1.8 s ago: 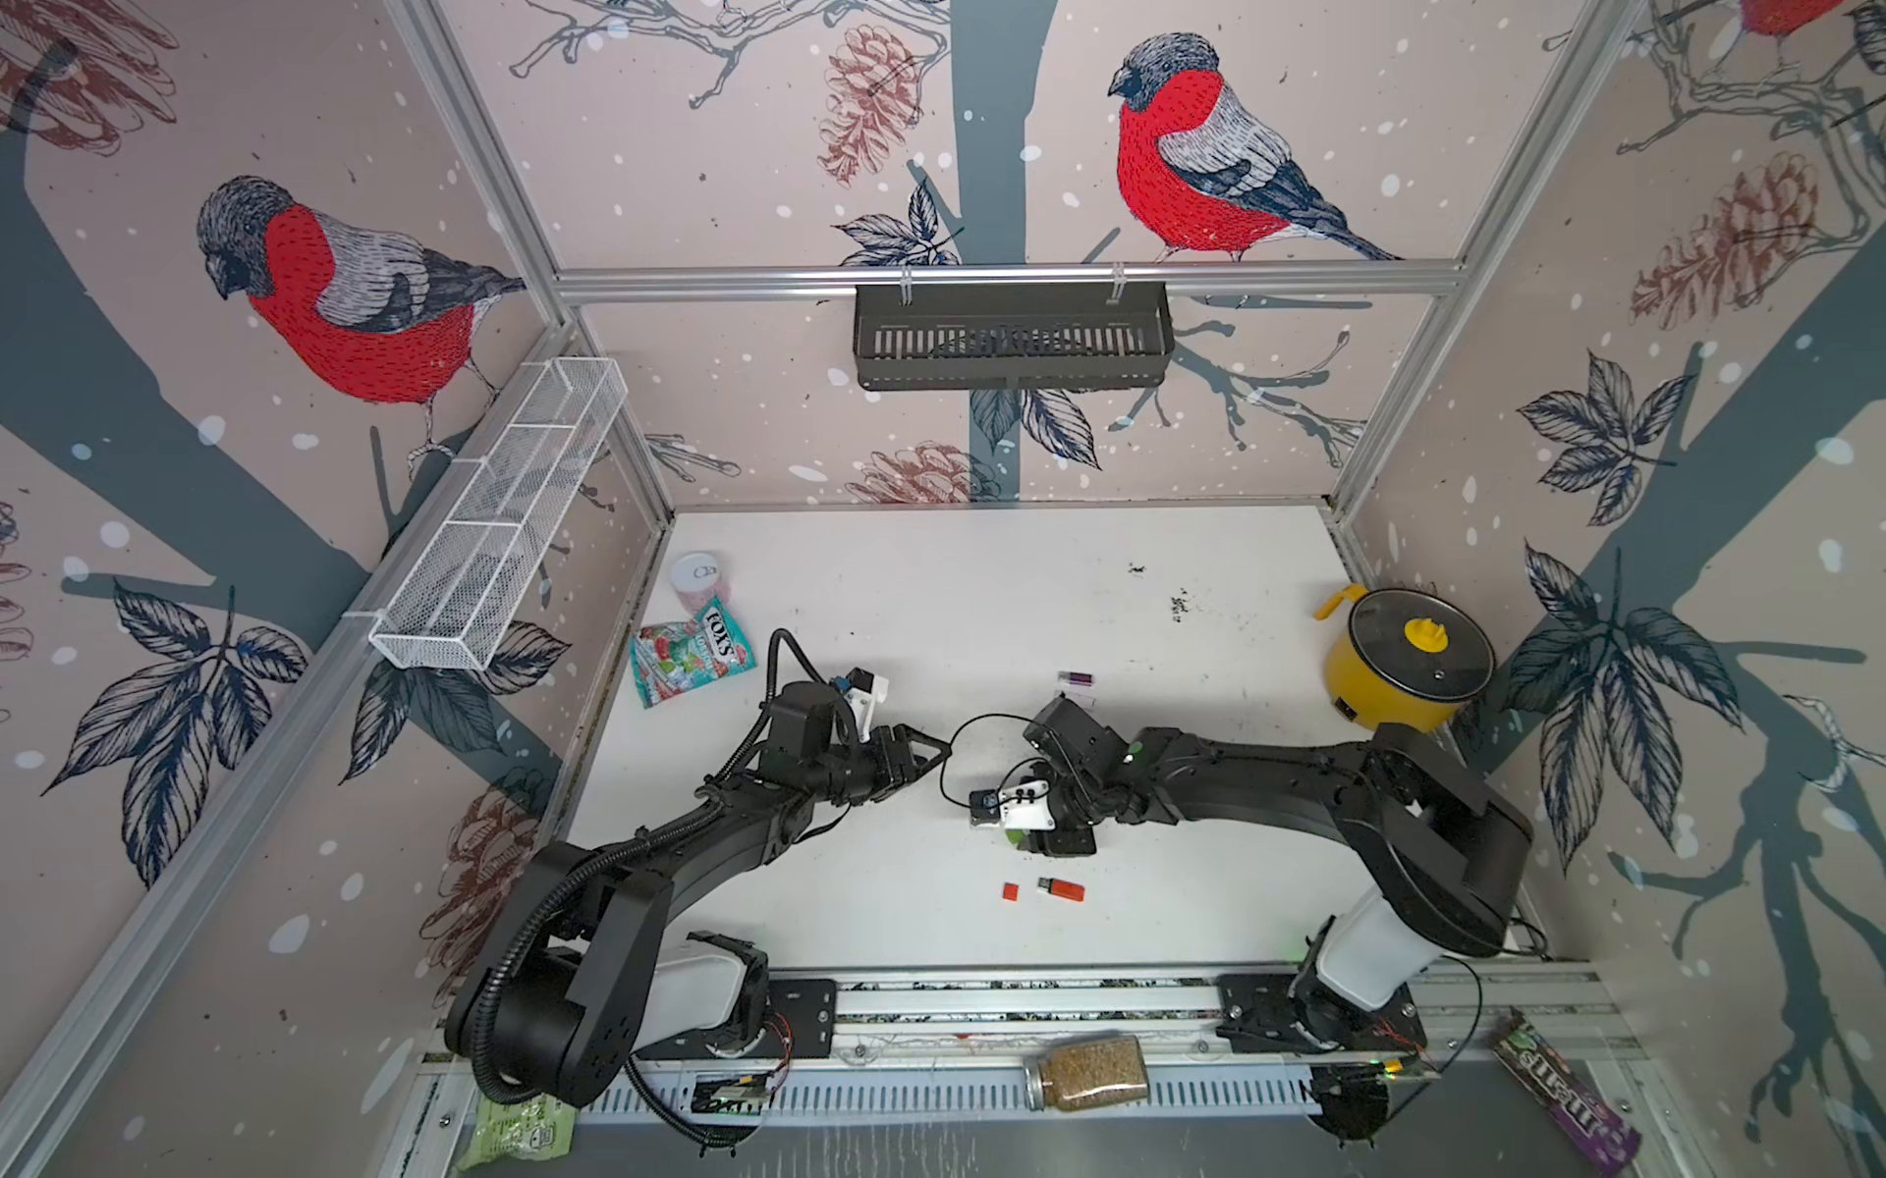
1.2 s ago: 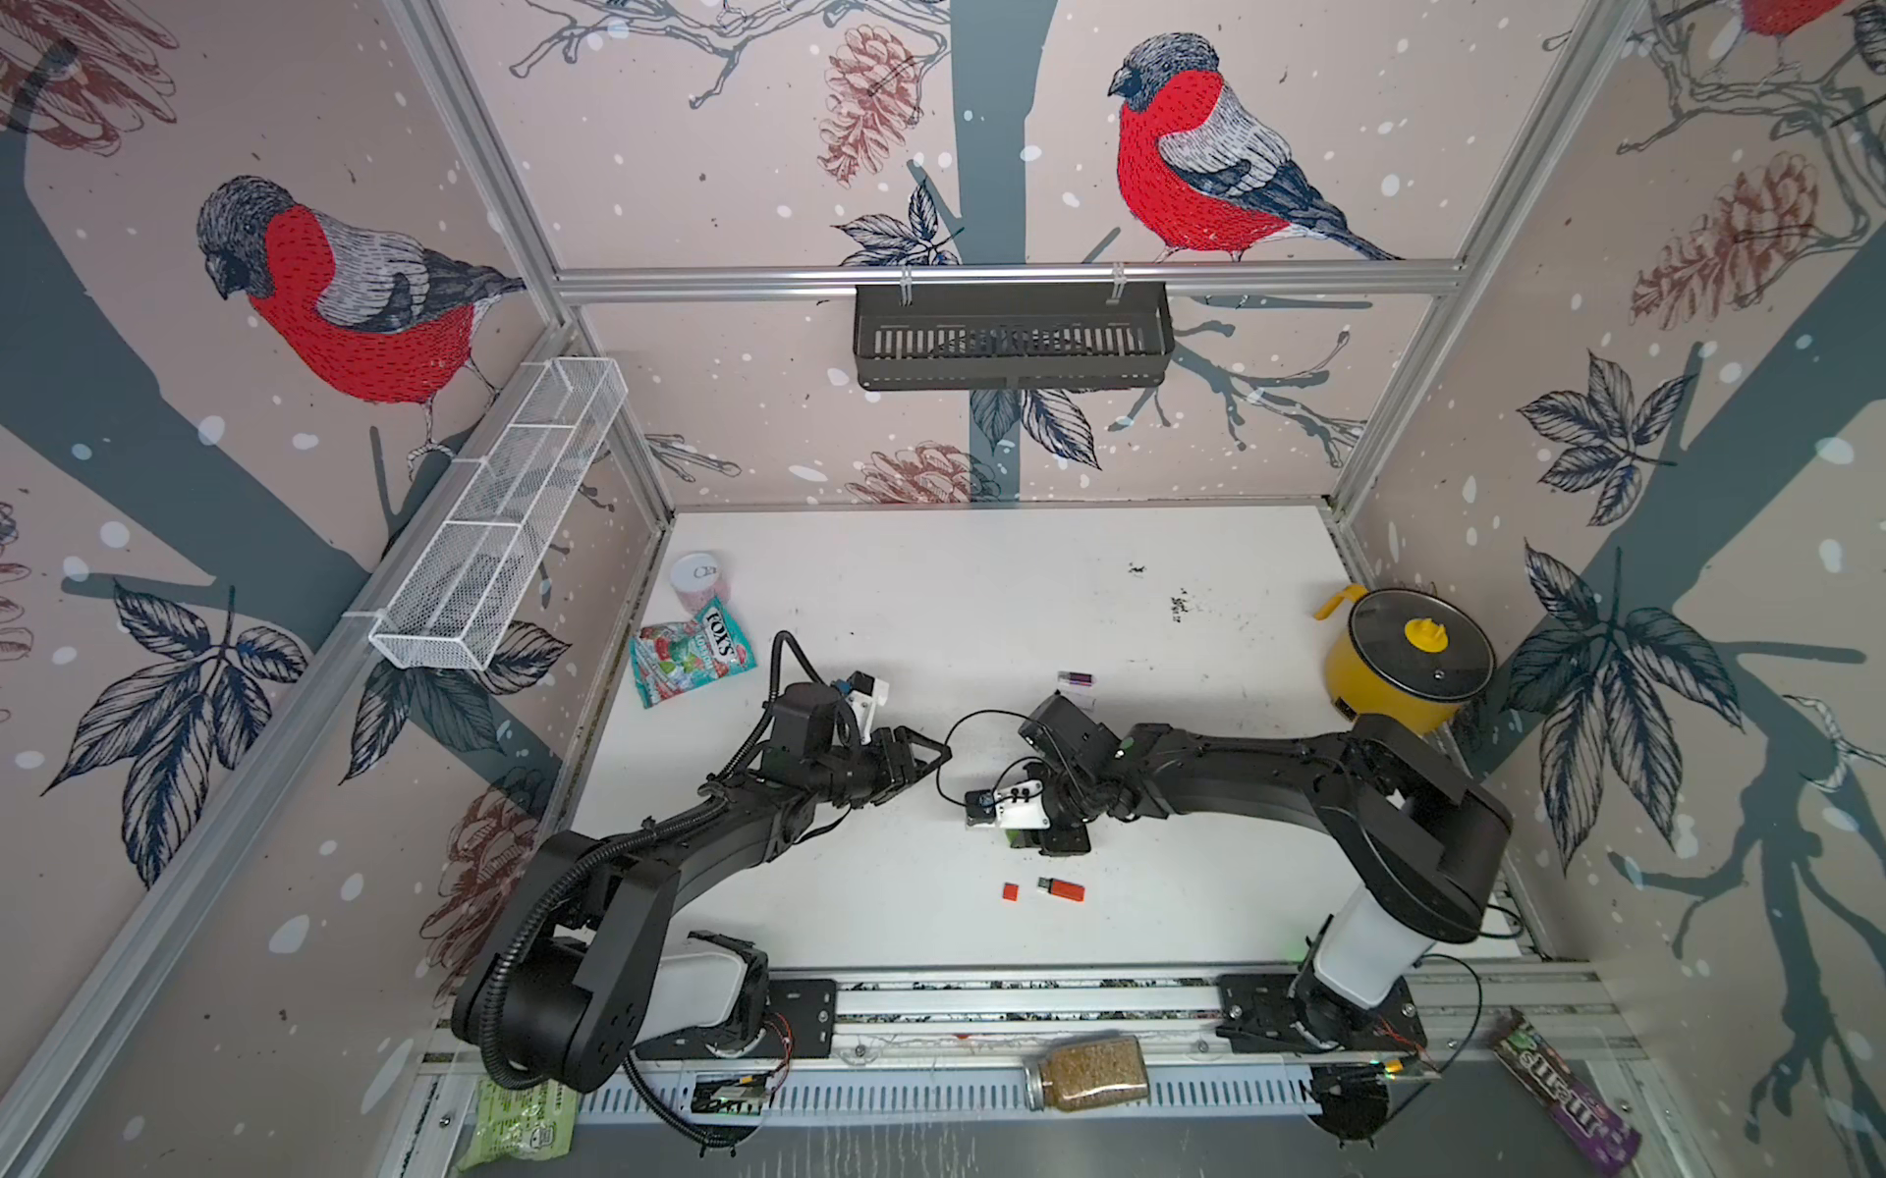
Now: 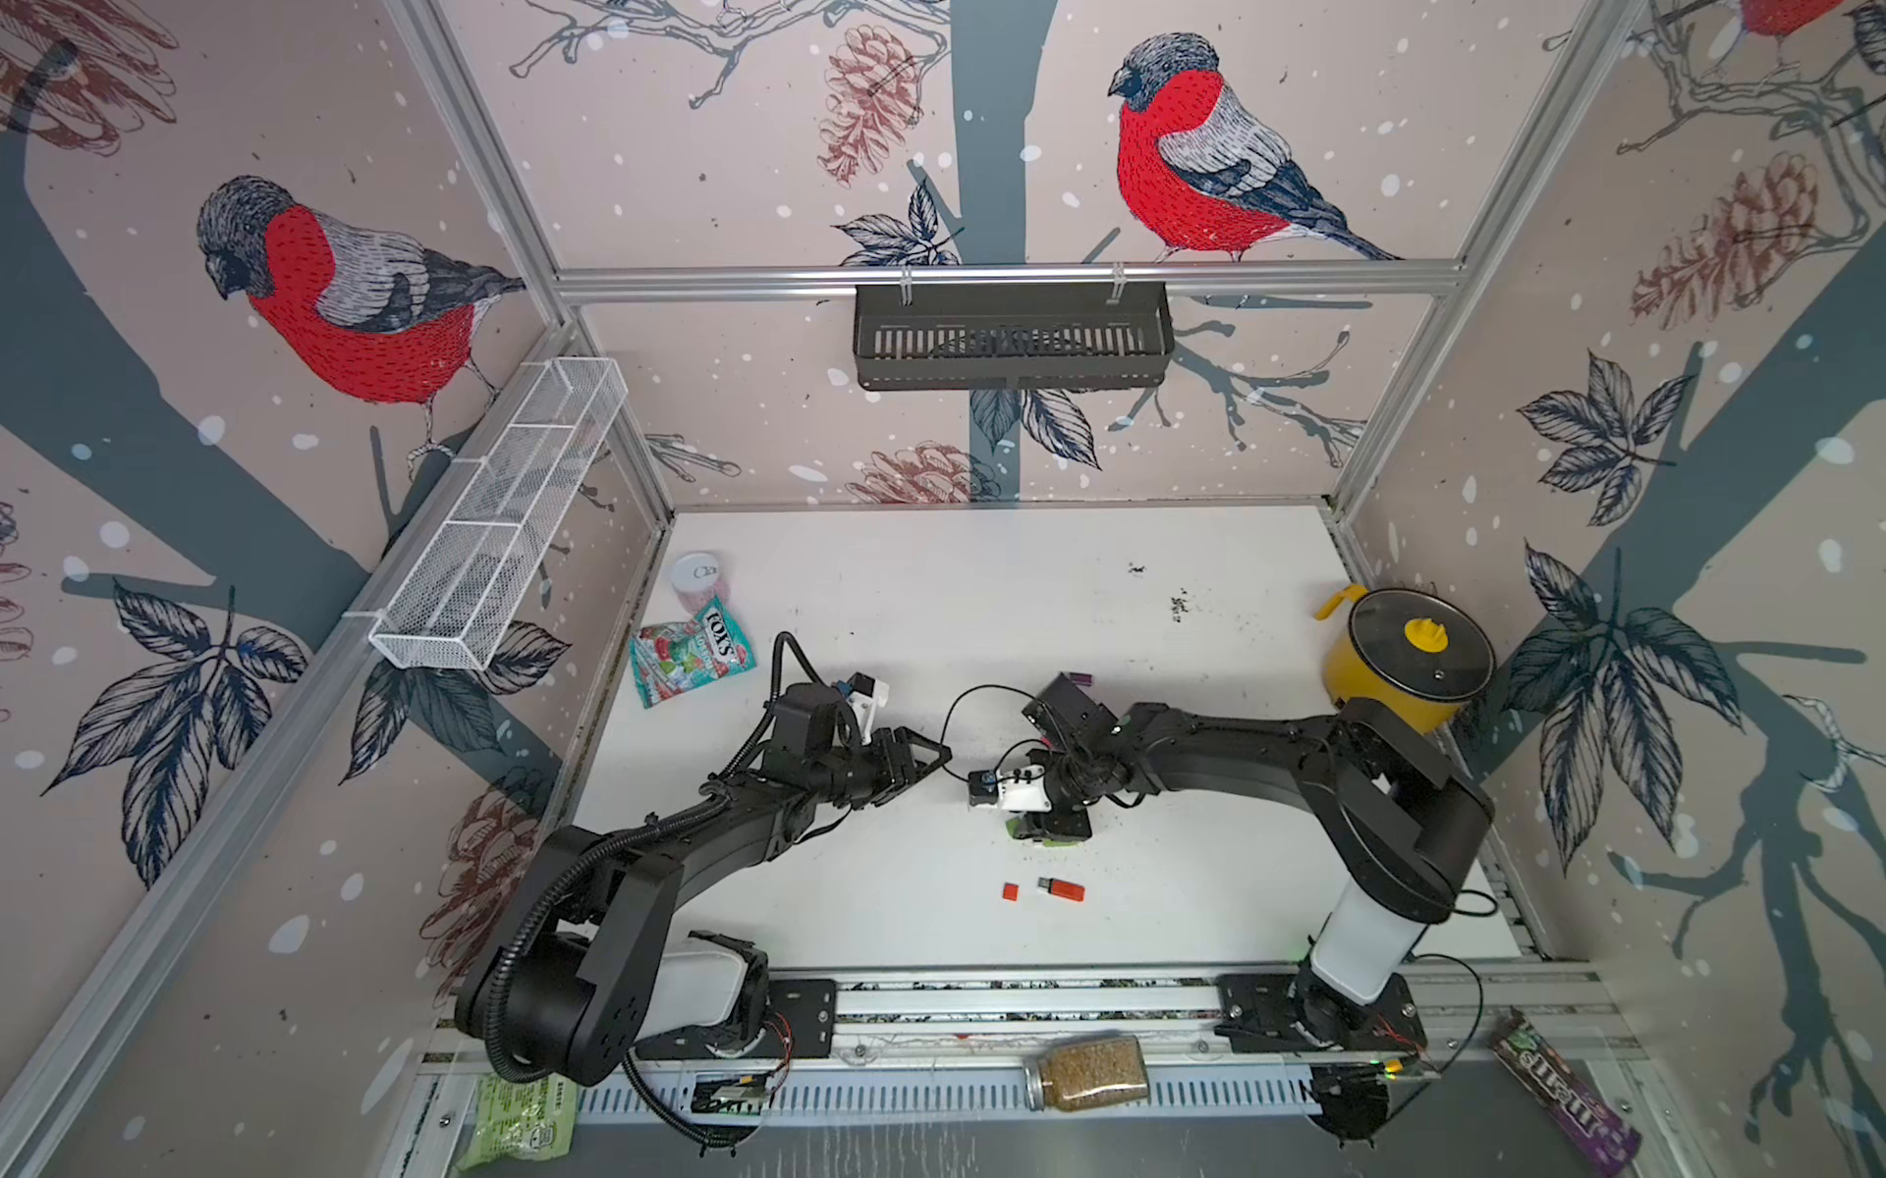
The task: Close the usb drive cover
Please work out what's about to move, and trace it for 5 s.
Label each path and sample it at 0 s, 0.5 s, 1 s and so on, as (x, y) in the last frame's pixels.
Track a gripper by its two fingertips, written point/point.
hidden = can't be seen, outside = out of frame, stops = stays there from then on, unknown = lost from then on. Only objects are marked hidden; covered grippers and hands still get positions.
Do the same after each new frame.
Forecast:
green USB cap: (1014, 839) (1014, 839) (1014, 839) (1014, 839) (1010, 825) (1004, 800) (992, 789) (984, 786) stops
robot's left gripper: (929, 767)/(949, 754) (929, 767)/(949, 754) (930, 767)/(949, 754) (931, 769)/(950, 756) (933, 768)/(952, 755) (953, 782)/(967, 771) (972, 783)/(982, 776) stops
robot's right gripper: (1020, 838)/(1016, 813) (1018, 839)/(1014, 820) (1021, 838)/(1017, 814) (1021, 839)/(1018, 822) (1021, 836)/(1019, 823) (1009, 805)/(1008, 792) (993, 796)/(993, 783) (986, 793)/(986, 779) (983, 792)/(983, 779) (981, 796)/(982, 771) (1030, 819)/(1029, 791)

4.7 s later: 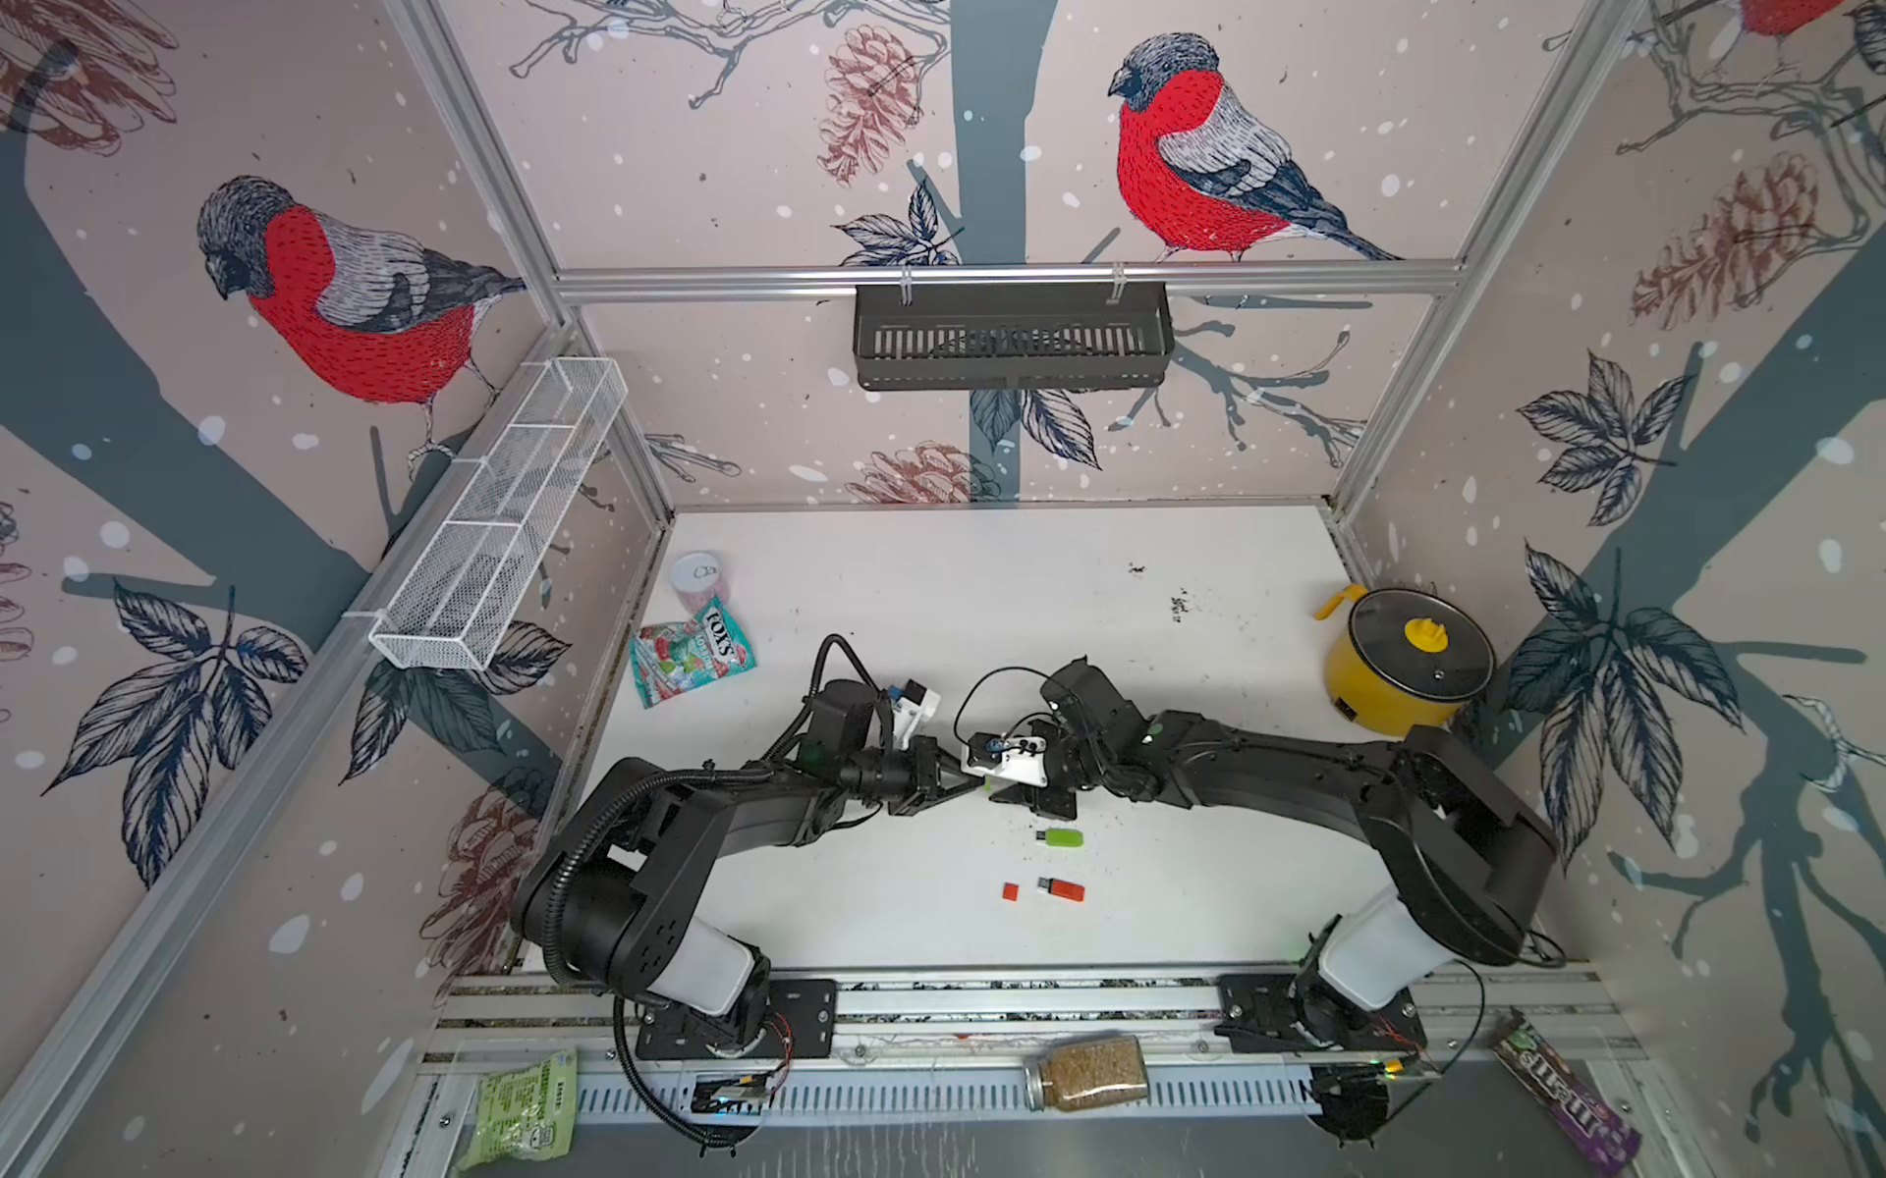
green USB drive: (1061, 839) (1061, 839) (1061, 839) (1058, 833) (1043, 809) (1028, 806) (1025, 804) (1024, 799) (1019, 795) stops
robot's right gripper: (993, 798)/(994, 771) (1043, 833)/(1042, 805) (1064, 853)/(1062, 824) (1061, 843)/(1060, 826) (1025, 808)/(1025, 794) (1015, 806)/(1016, 792) (1015, 799)/(1017, 785) (1014, 796)/(1016, 782) stops

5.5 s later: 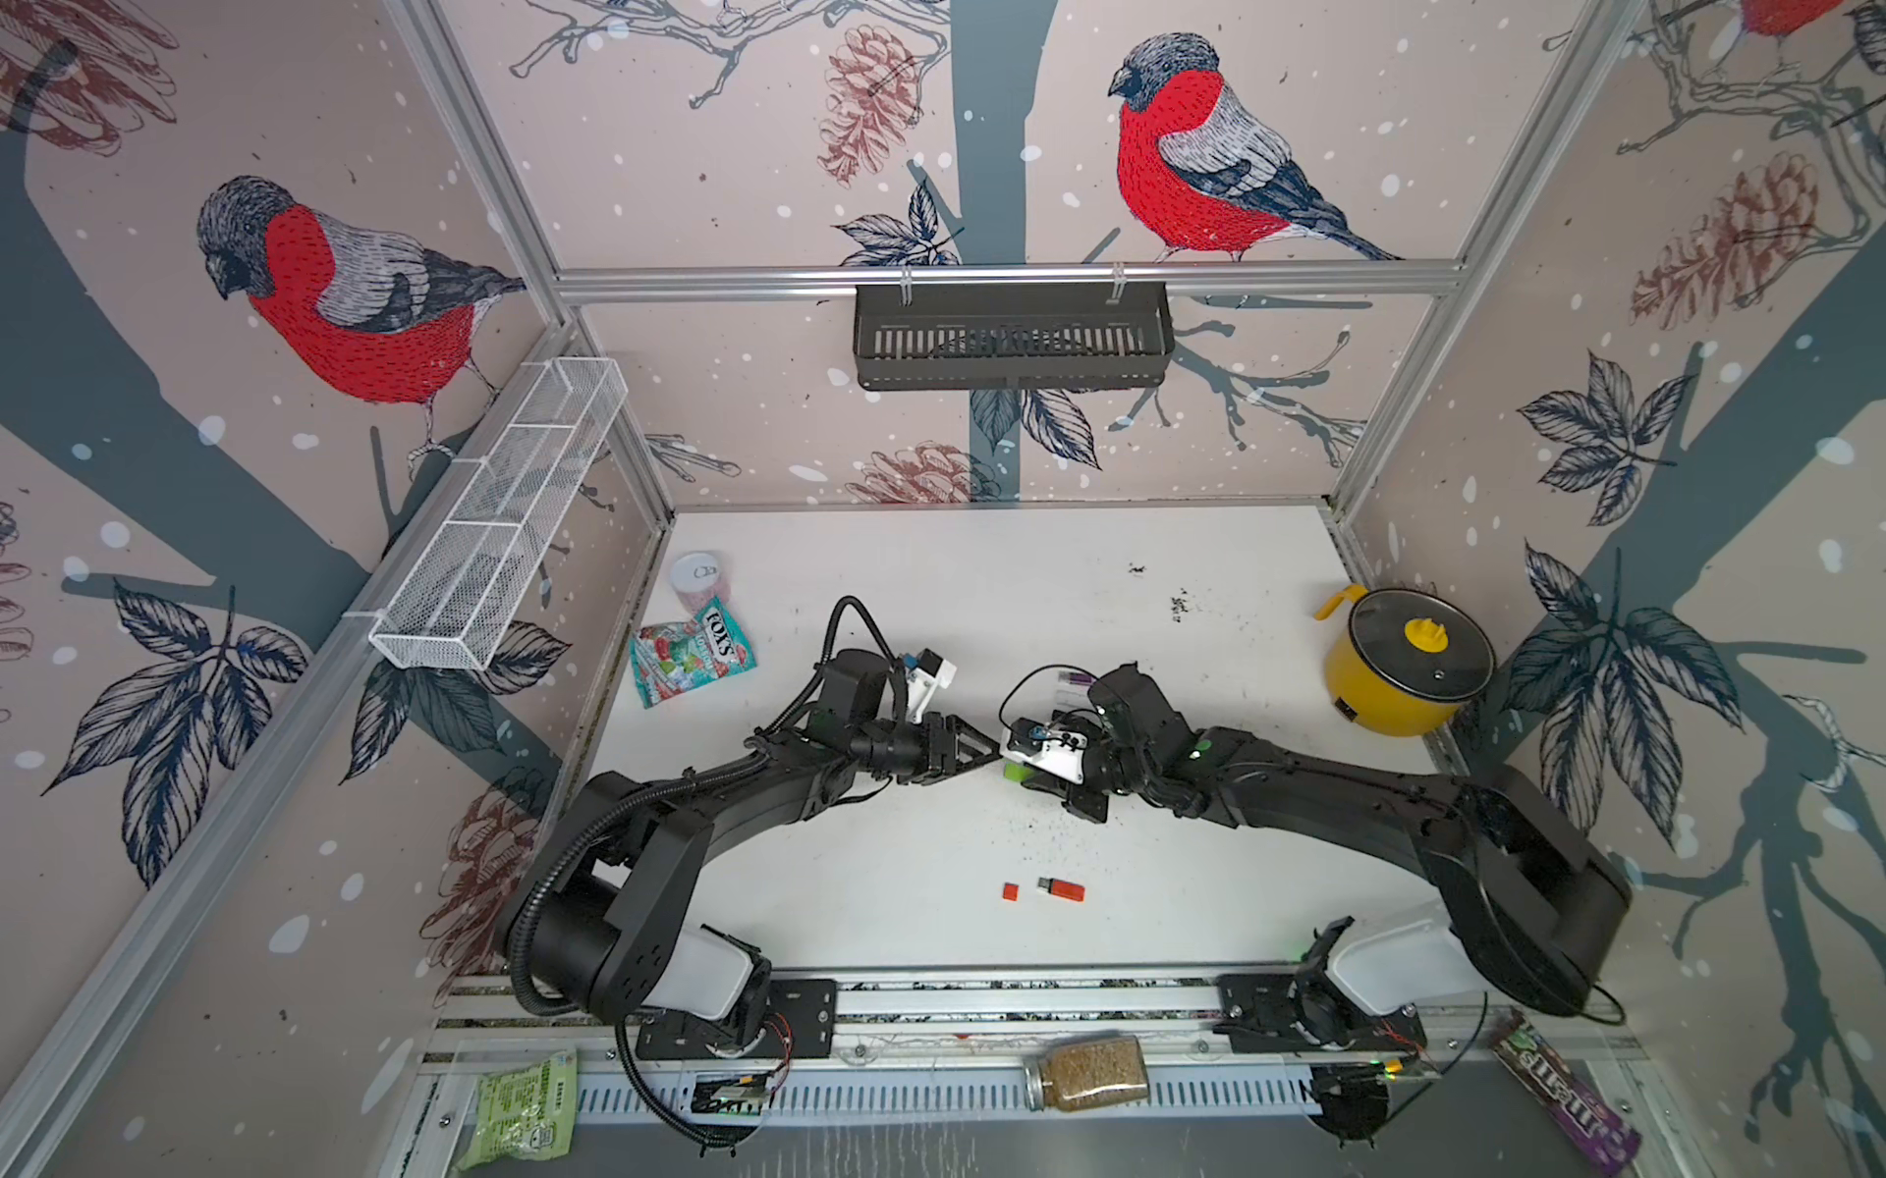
robot's left gripper: (986, 758)/(1001, 752) (967, 765)/(985, 758) (967, 770)/(984, 762) (966, 772)/(984, 764) (965, 773)/(983, 765) (965, 774)/(983, 766) (965, 775)/(983, 766) (965, 775)/(983, 767) (965, 775)/(983, 767) (960, 766)/(978, 758) (942, 761)/(961, 753)
robot's right gripper: (1024, 783)/(1026, 770) (1049, 773)/(1053, 758) (1051, 771)/(1055, 756) (1051, 774)/(1058, 752) (1054, 787)/(1061, 762) (1062, 782)/(1068, 761) (1063, 781)/(1069, 759) (1050, 780)/(1055, 762) (1057, 778)/(1062, 757) (1035, 813)/(1035, 783) (1021, 886)/(1012, 847)

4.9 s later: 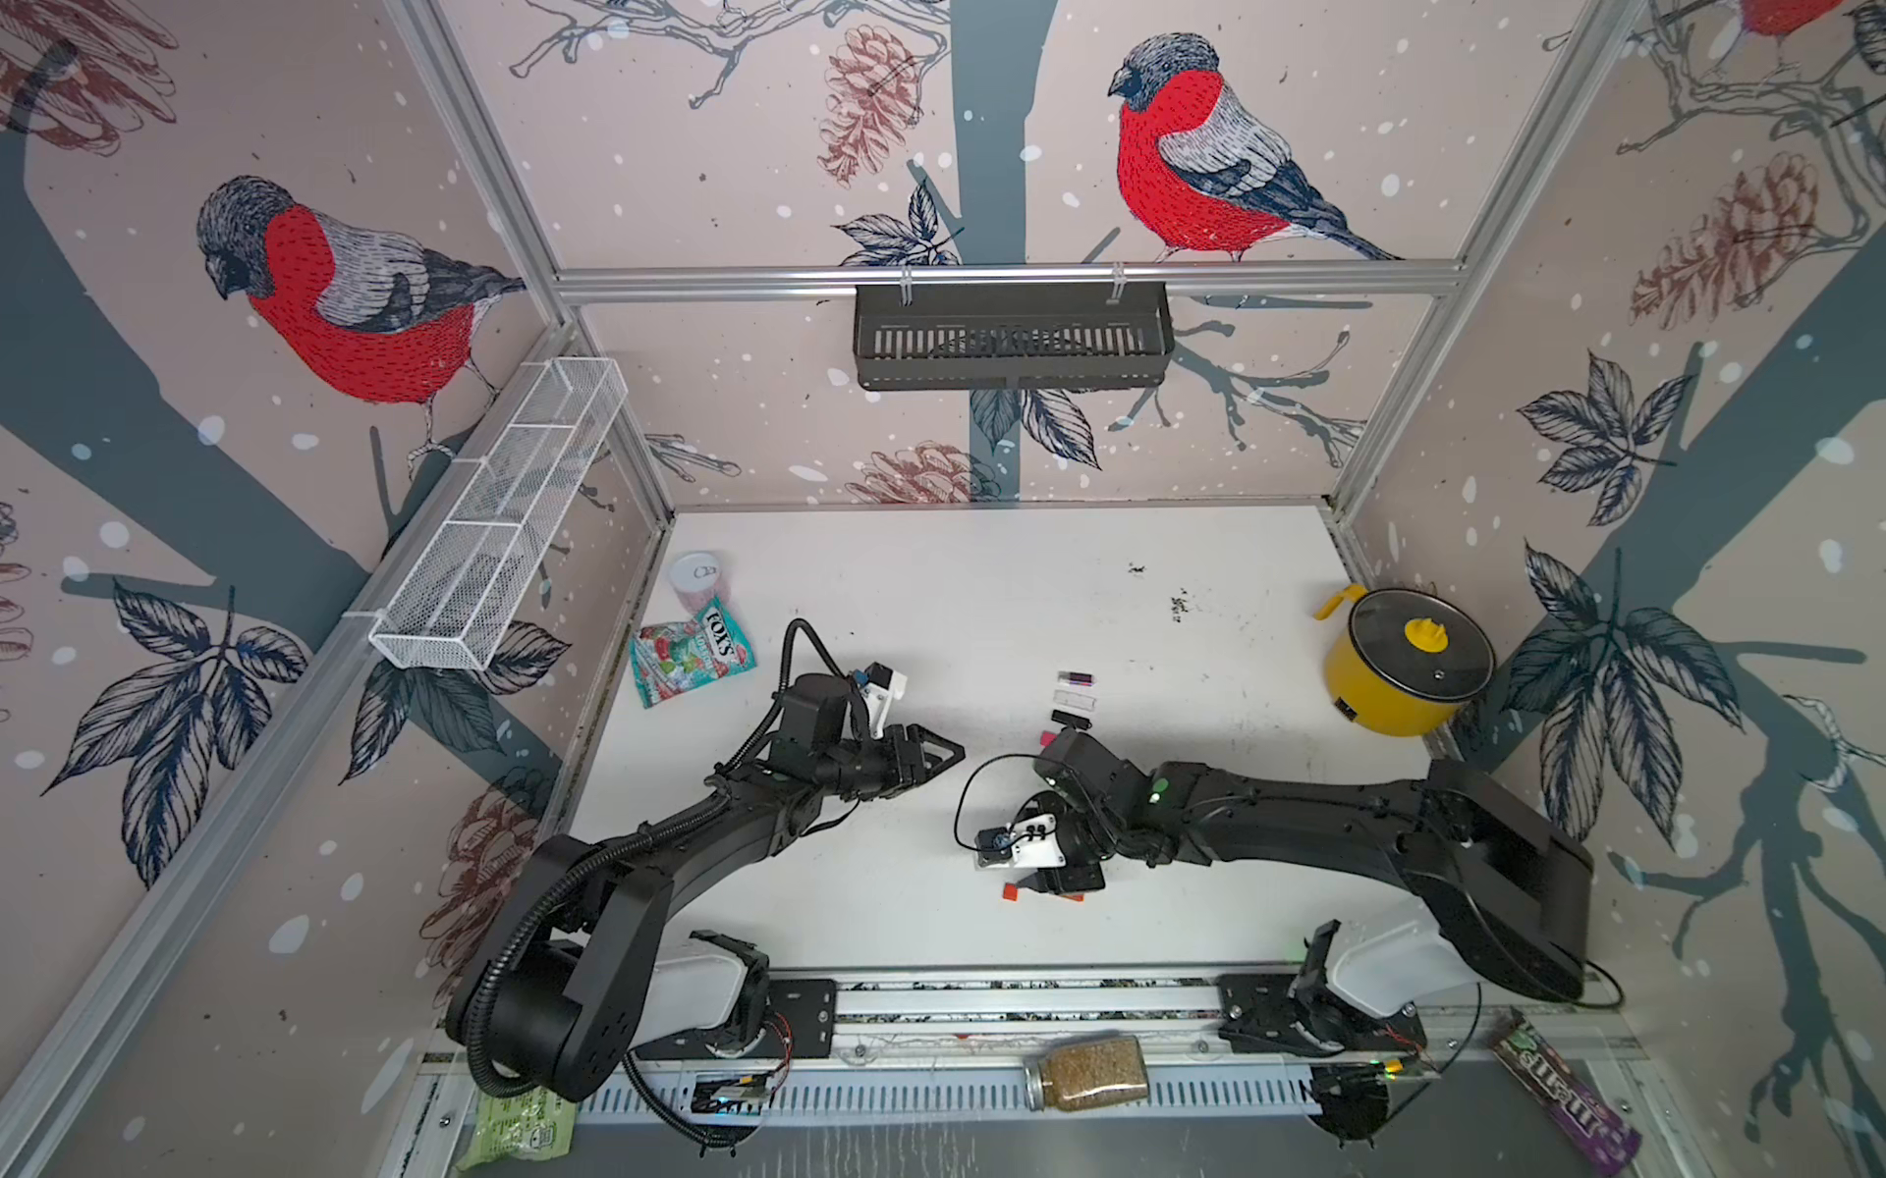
red USB cap: (1011, 889) (1011, 889) (1008, 889) (996, 886) (996, 886) (996, 886) (996, 886) (996, 886) (996, 886) (996, 886) (996, 849)

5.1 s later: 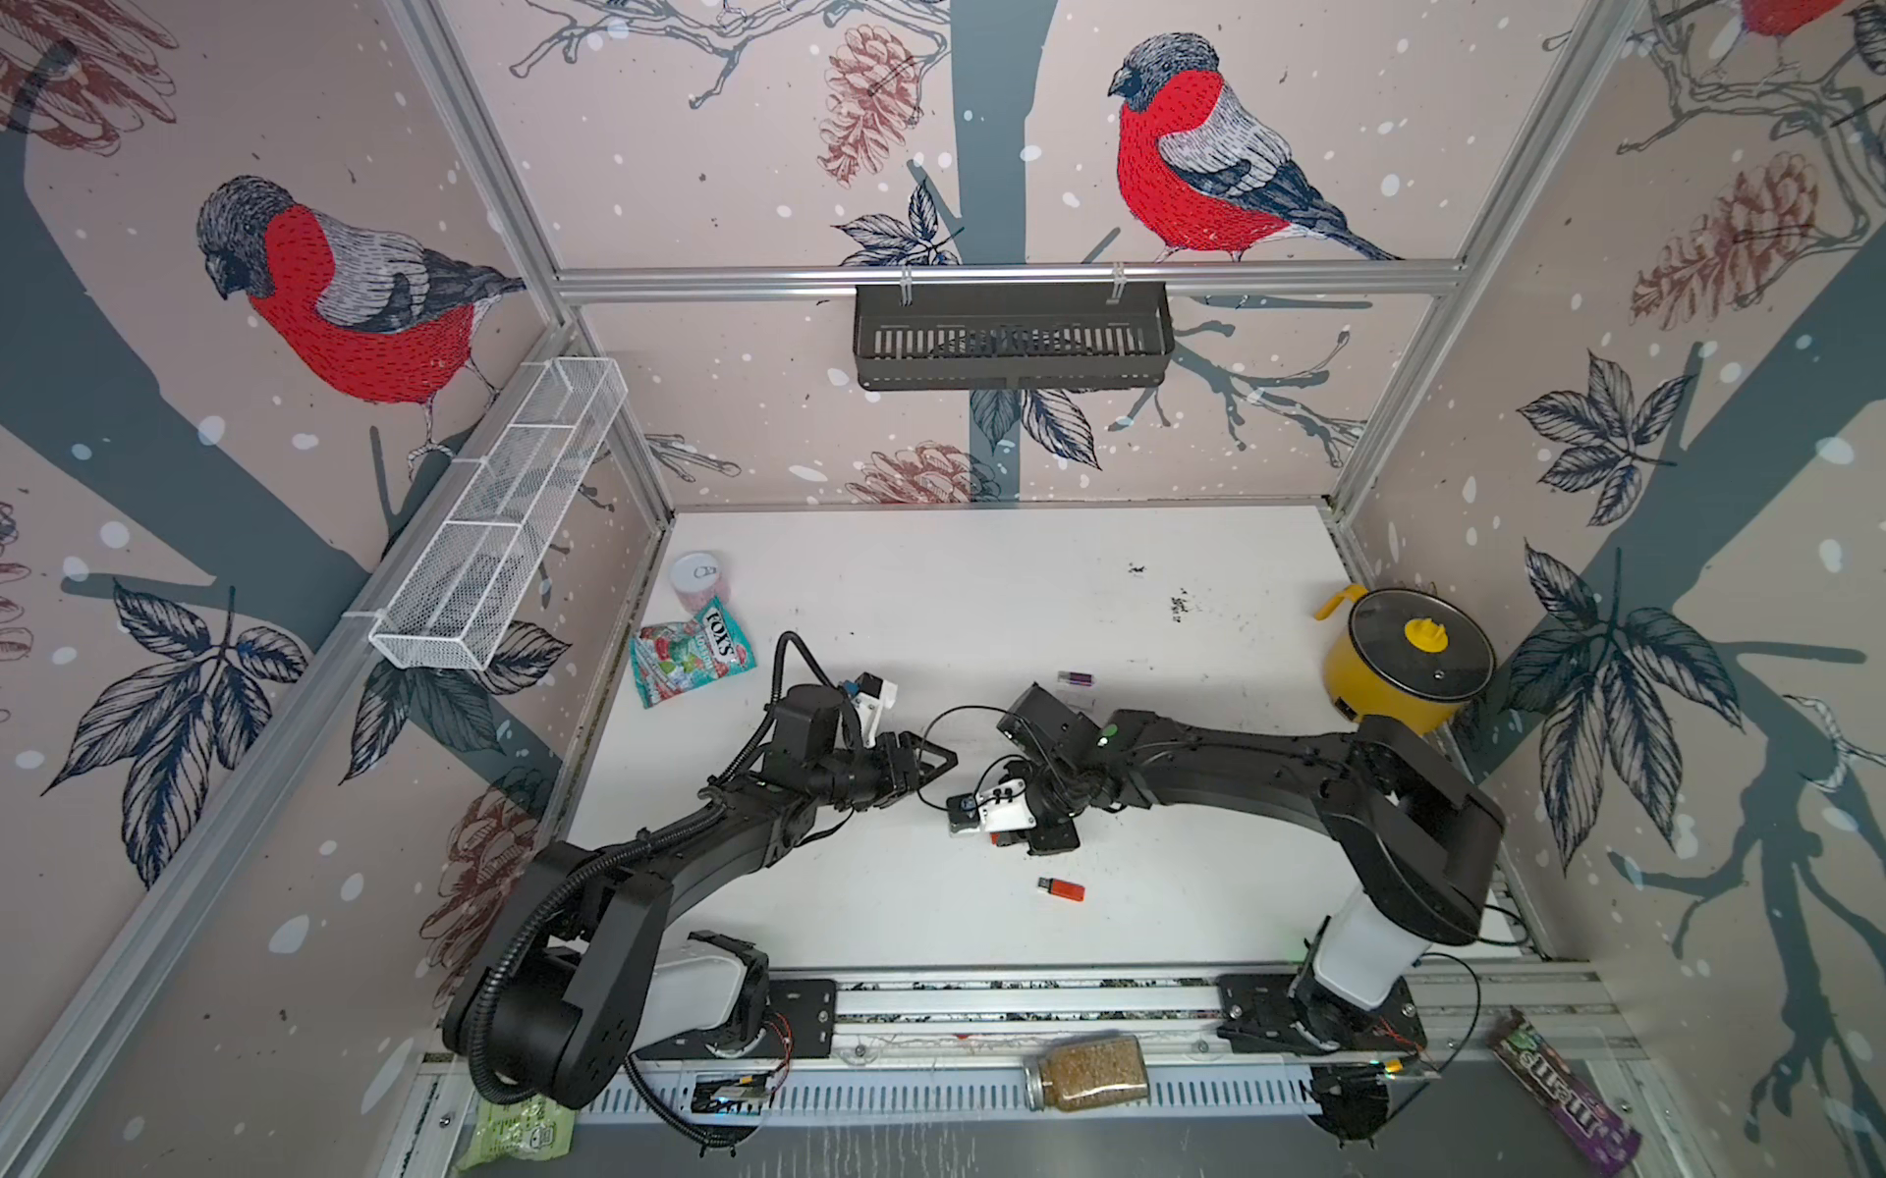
red USB cap: (996, 839) (987, 786) stops
robot's left gripper: (936, 770)/(955, 759) (954, 783)/(967, 774) (972, 782)/(979, 777) stops
robot's right gripper: (1001, 844)/(997, 829) (988, 796)/(988, 780) (982, 789)/(982, 774) (979, 787)/(979, 772) (977, 790)/(978, 768) (1026, 841)/(1024, 806) (1051, 885)/(1044, 848) (1065, 902)/(1057, 862) stops

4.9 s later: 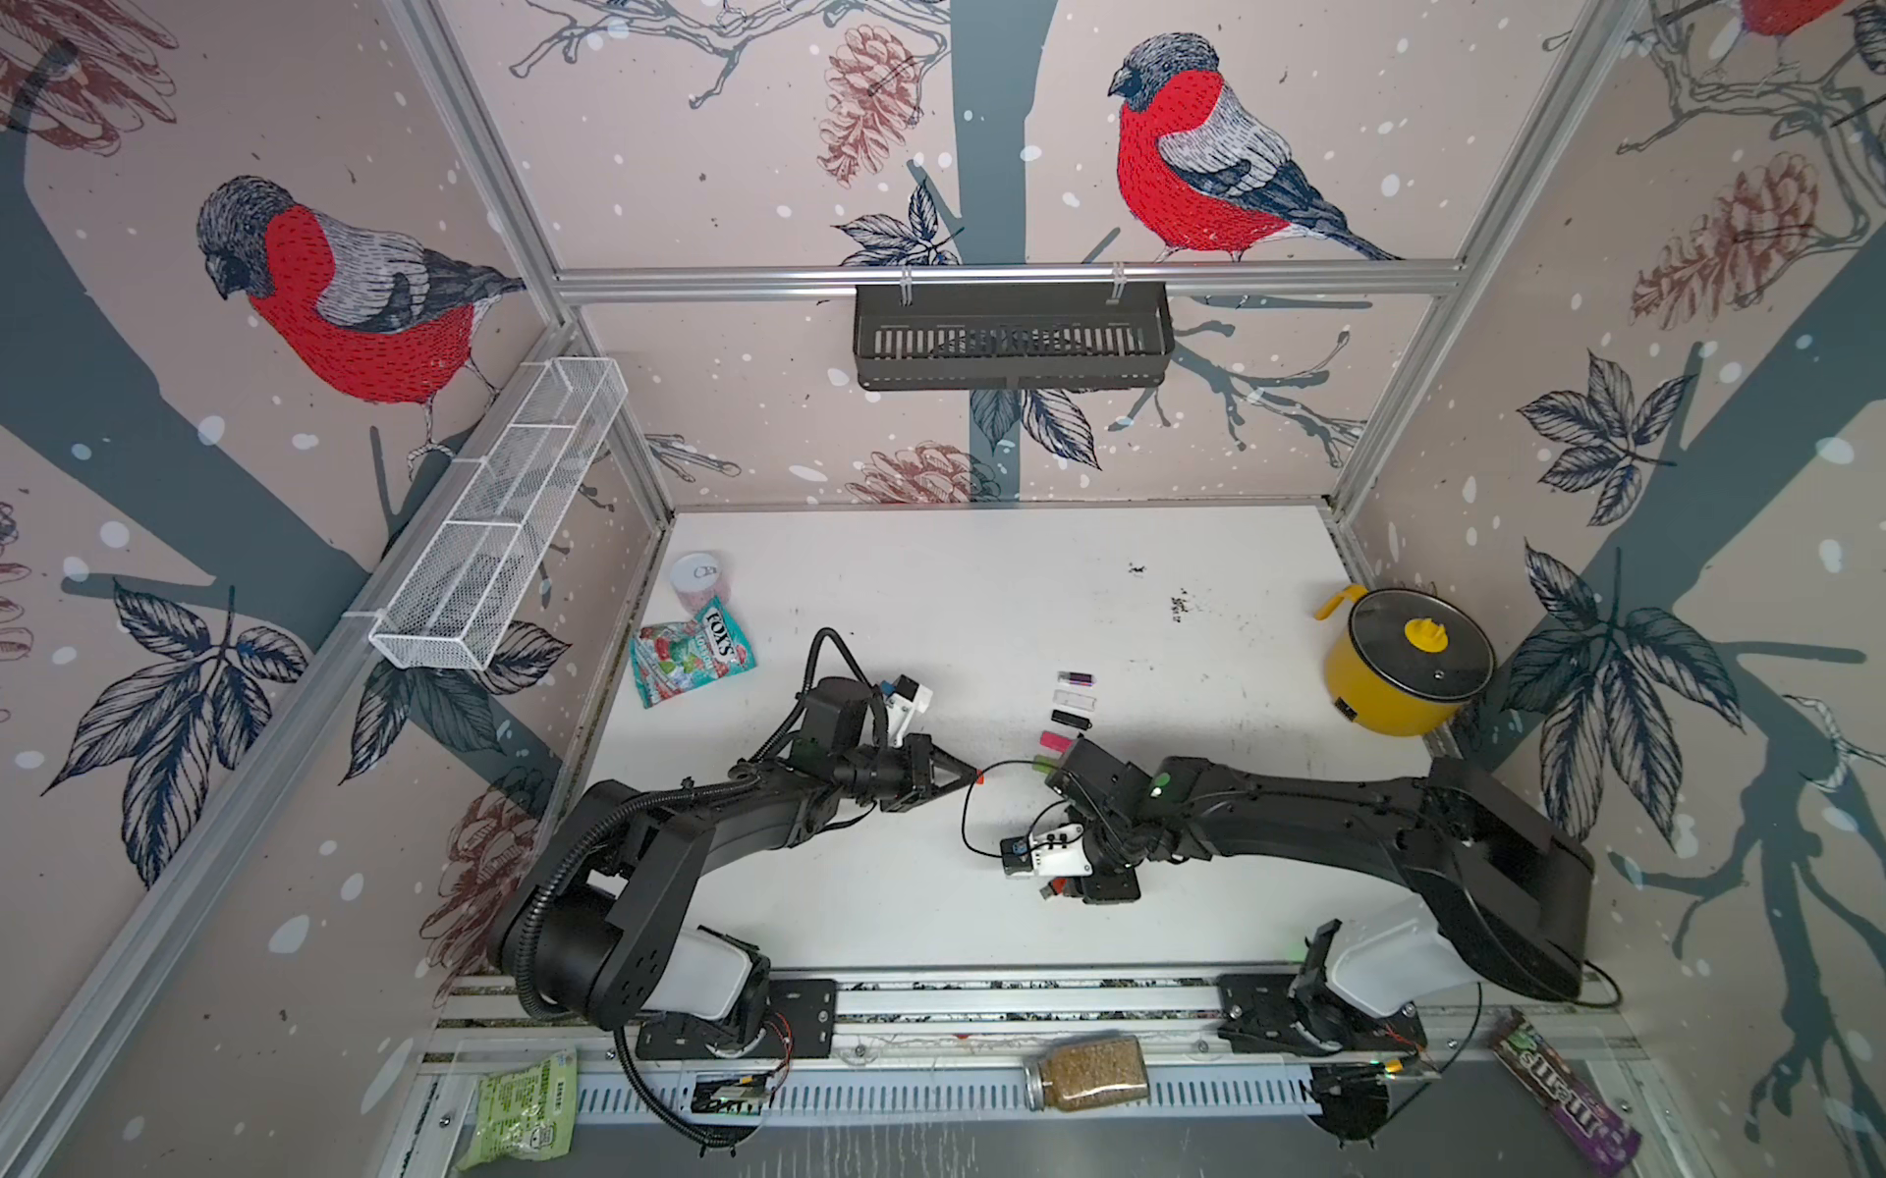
red USB drive: (1061, 886) (1061, 886) (1061, 886) (1061, 886) (1061, 886) (1061, 886) (1061, 885) (1055, 855) (1037, 817) (1024, 804) (1023, 798)
robot's right gripper: (1072, 896)/(1067, 866) (1071, 900)/(1066, 874) (1064, 901)/(1060, 878) (1065, 900)/(1060, 871) (1068, 900)/(1063, 866) (1082, 900)/(1077, 868) (1076, 896)/(1073, 876) (1076, 867)/(1076, 853) (1036, 822)/(1037, 809) stops

